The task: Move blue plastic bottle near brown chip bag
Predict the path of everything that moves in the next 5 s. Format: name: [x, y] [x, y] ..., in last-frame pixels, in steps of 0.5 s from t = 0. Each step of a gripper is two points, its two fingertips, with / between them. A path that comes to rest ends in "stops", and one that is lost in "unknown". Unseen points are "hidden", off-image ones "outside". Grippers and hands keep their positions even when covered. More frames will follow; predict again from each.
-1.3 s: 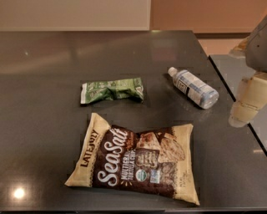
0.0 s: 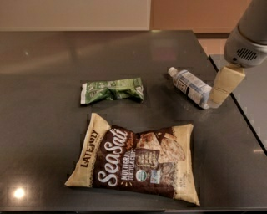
blue-labelled plastic bottle: [194, 88] [194, 88] [194, 88] [194, 88] [193, 87] [193, 87] [194, 88] [197, 95] [198, 103] [197, 111] [196, 116]
robot gripper: [213, 106]/[228, 56] [206, 106]/[221, 59] [199, 105]/[215, 62] [194, 105]/[210, 68] [198, 103]/[206, 87] [200, 102]/[207, 88] [203, 104]/[211, 90] [209, 112]/[216, 97] [213, 122]/[220, 107] [213, 131]/[221, 115] [212, 135]/[219, 119]

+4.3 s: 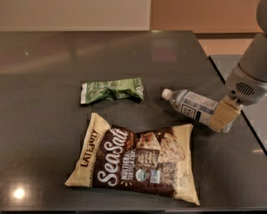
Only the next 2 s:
blue-labelled plastic bottle: [198, 110] [197, 114] [198, 117] [200, 120] [202, 122]
robot gripper: [214, 129]/[221, 113] [212, 134]/[220, 118] [211, 138]/[221, 115] [209, 143]/[224, 109] [208, 148]/[227, 104]

